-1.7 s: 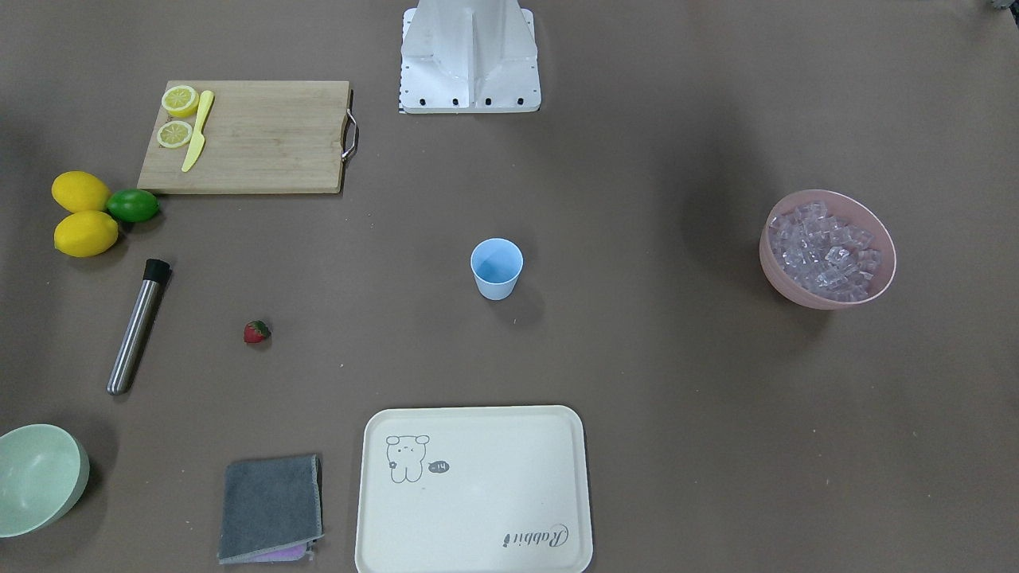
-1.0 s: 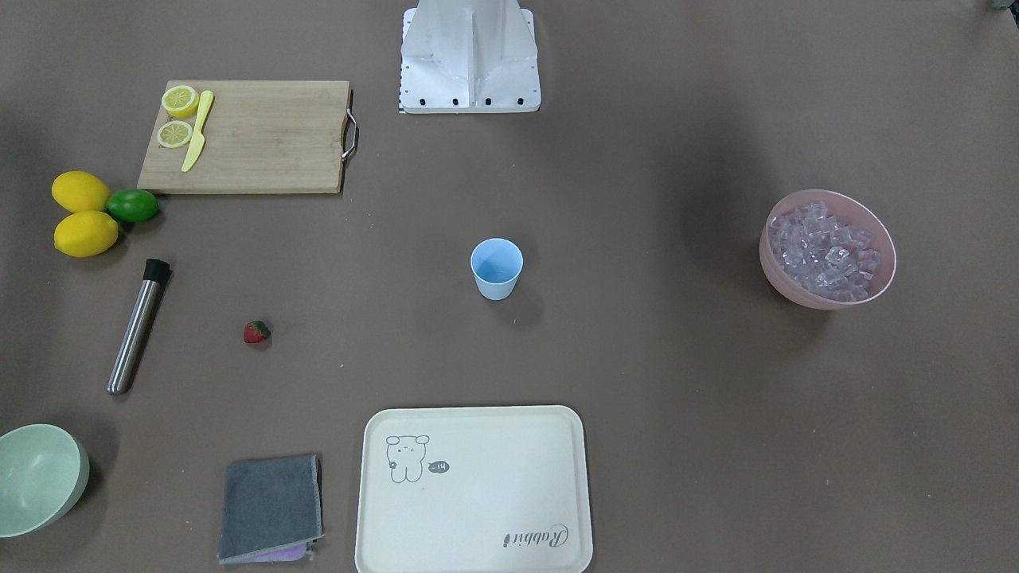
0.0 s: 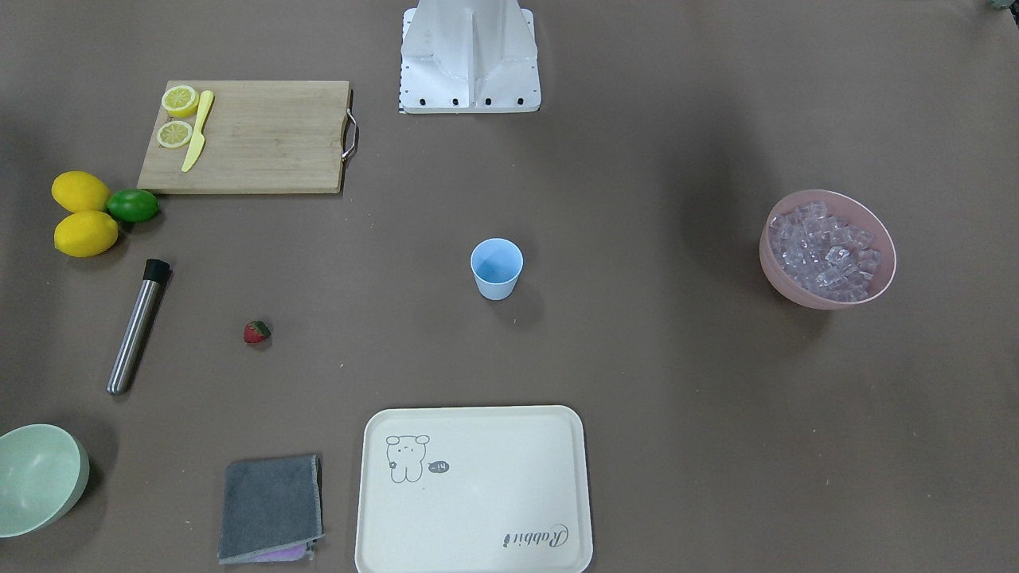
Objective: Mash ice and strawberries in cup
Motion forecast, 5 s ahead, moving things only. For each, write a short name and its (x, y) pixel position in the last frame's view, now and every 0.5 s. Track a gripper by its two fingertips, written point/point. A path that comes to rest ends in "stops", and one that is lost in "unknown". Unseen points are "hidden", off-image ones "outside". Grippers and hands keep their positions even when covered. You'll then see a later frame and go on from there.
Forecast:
robot's left gripper: outside outside outside outside outside outside outside outside (1010, 221)/(945, 211) (912, 246)/(852, 236) (872, 252)/(819, 241)

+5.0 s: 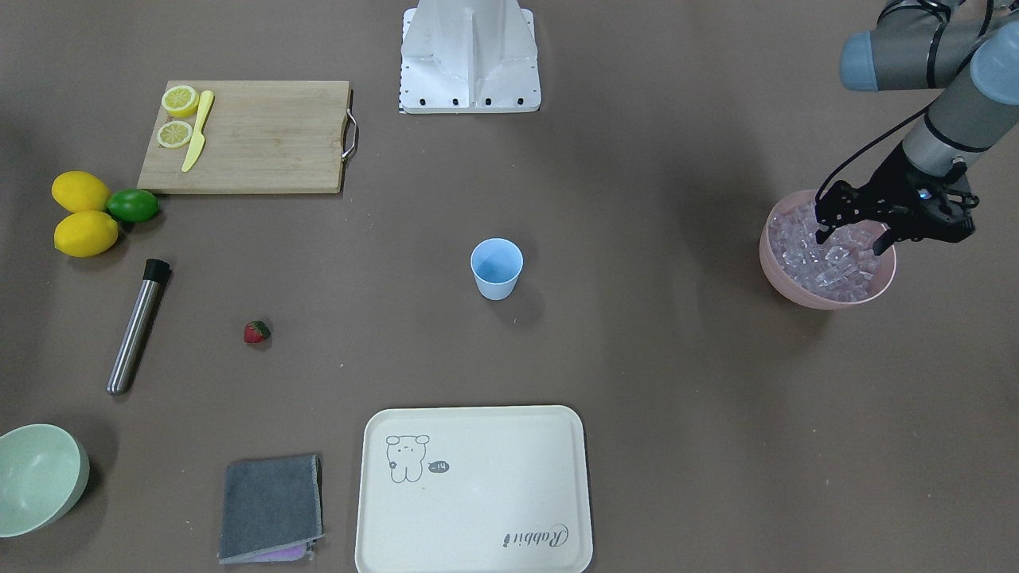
robot's left gripper: (873, 252)/(821, 241) (862, 275)/(810, 264) (853, 282)/(802, 270) (851, 279)/(801, 266) (857, 271)/(807, 259) (858, 270)/(808, 257) (854, 272)/(808, 260) (848, 272)/(813, 263) (847, 273)/(813, 264) (834, 271)/(820, 267) (827, 269)/(827, 269)

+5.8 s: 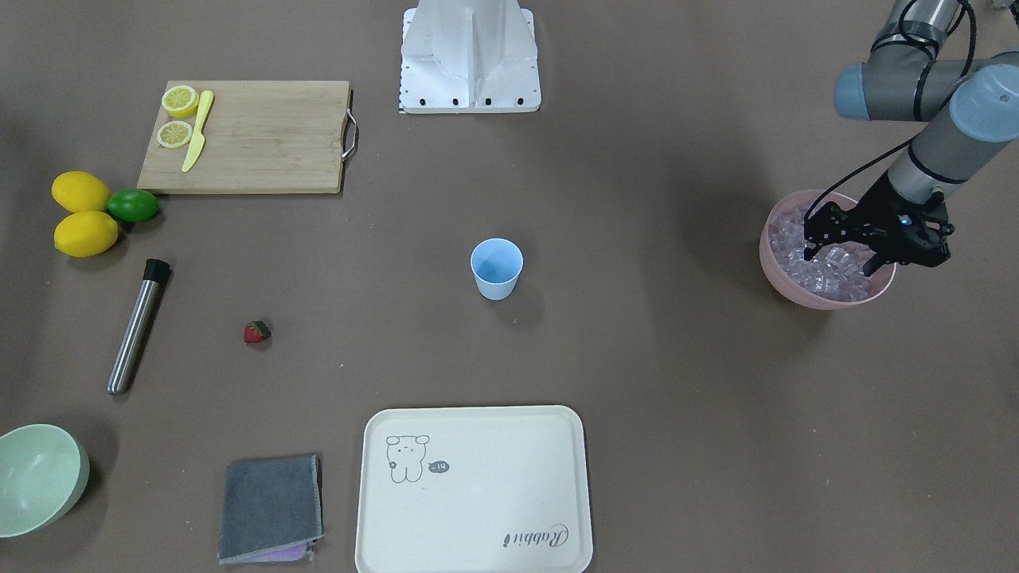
clear ice cube: (831, 280) (831, 280) (831, 280) (831, 280) (830, 281) (836, 276) (858, 259) (767, 255) (628, 256) (521, 251) hidden
robot's left gripper: (861, 273)/(807, 258) (862, 282)/(807, 268) (857, 287)/(806, 275) (850, 288)/(809, 278) (835, 287)/(818, 282) (836, 283)/(820, 279) (869, 260)/(853, 256) (828, 266)/(812, 261) (615, 257)/(600, 252) (521, 252)/(506, 246) (512, 256)/(491, 249)

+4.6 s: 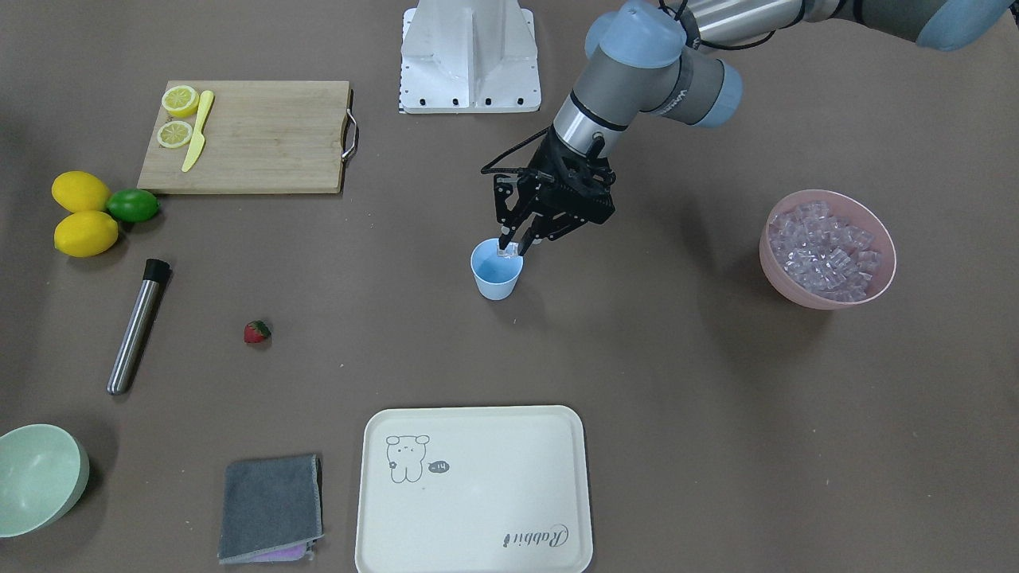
clear ice cube: (509, 250) hidden hidden hidden (502, 277) stops
robot's left gripper: (517, 252)/(503, 247) (514, 256)/(487, 248) (538, 248)/(481, 232) (667, 230)/(601, 218) (828, 226)/(759, 217) (893, 268)/(826, 257) (902, 269)/(837, 262) (887, 268)/(826, 264) (878, 262)/(820, 260) (878, 262)/(822, 259) (863, 264)/(811, 260)

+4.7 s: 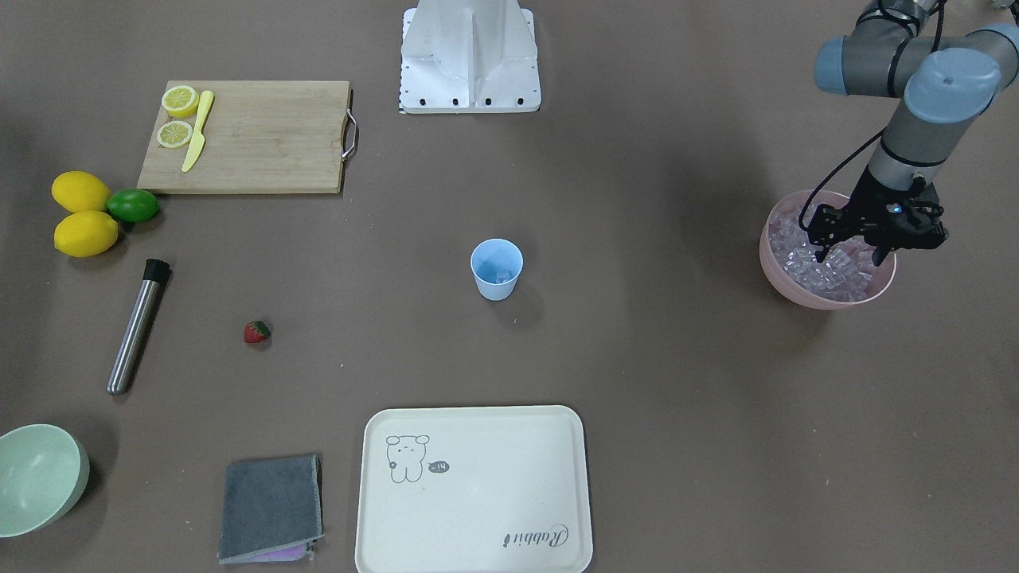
robot's left gripper: (872, 263)/(819, 259) (861, 264)/(809, 260) (860, 263)/(810, 260) (851, 265)/(813, 261) (848, 265)/(832, 263) (875, 264)/(875, 263) (875, 266)/(865, 265) (881, 266)/(841, 262) (863, 261)/(825, 258) (862, 261)/(824, 258) (854, 261)/(817, 257)

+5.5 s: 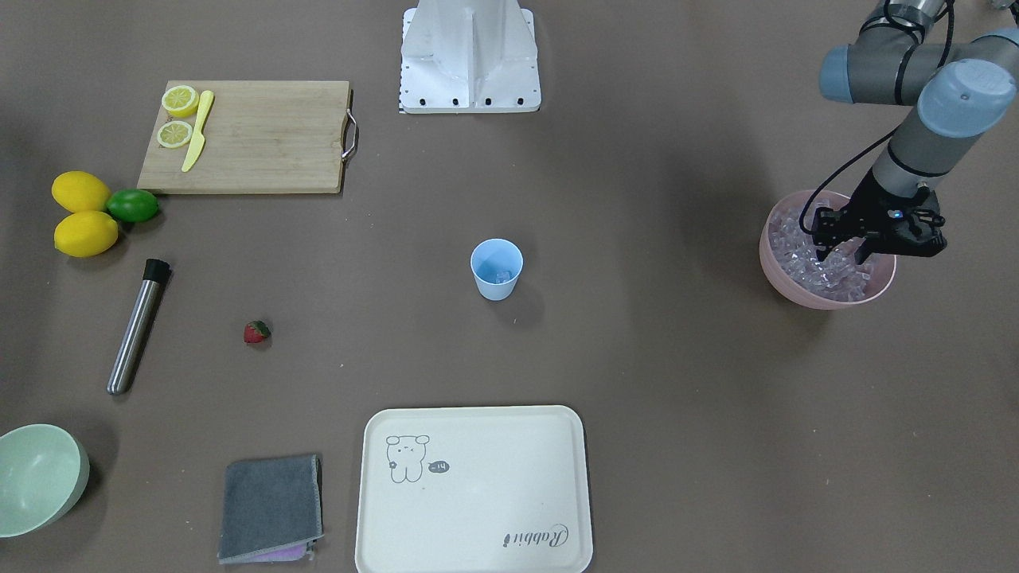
clear ice cube: (838, 258) (838, 262) (838, 265) (838, 266) (838, 266) (838, 266) (839, 266) (840, 266) (841, 266) (809, 270) (777, 275)
robot's left gripper: (855, 261)/(819, 258) (854, 264)/(820, 261) (849, 265)/(824, 263) (837, 265)/(831, 264) (837, 264)/(835, 264) (849, 264)/(822, 261) (853, 263)/(825, 260) (855, 265)/(827, 262) (849, 265)/(828, 263) (859, 250)/(844, 248) (845, 263)/(828, 261)

